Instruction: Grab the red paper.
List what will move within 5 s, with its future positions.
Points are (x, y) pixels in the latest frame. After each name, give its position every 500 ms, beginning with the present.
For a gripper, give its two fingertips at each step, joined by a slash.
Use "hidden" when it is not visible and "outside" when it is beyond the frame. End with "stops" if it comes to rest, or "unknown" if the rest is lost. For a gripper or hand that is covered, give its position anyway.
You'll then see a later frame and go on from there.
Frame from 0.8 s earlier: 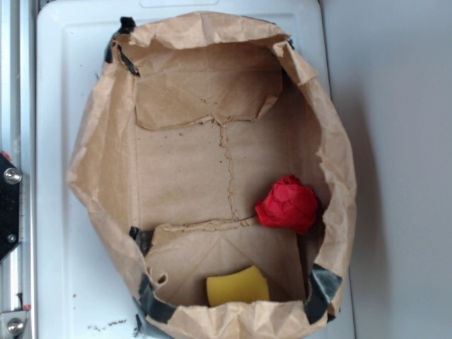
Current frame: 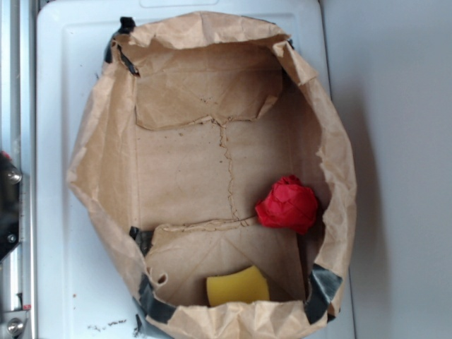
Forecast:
robot's right gripper: outside (130, 183)/(142, 290) (206, 157)/(224, 252) (235, 151)/(250, 237) (259, 151)/(278, 229) (278, 151)/(298, 223) (284, 169)/(304, 241) (285, 175)/(305, 246) (285, 175)/(305, 246) (303, 180)/(322, 250) (303, 184)/(322, 250)

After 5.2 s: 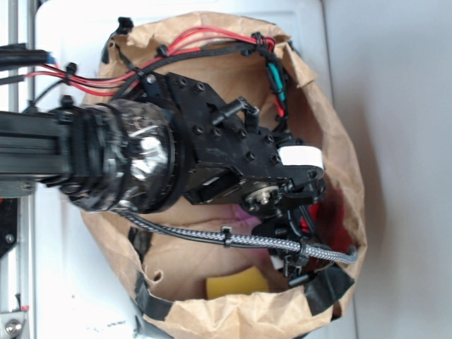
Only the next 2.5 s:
crumpled red paper: (288, 206) (288, 206) (281, 209) (259, 213) (230, 208) (214, 202)
robot's right gripper: (302, 191)/(321, 255) (308, 203)/(325, 263) (303, 208)/(315, 255) (282, 200)/(294, 250) (251, 185)/(260, 241) (242, 174)/(251, 235)

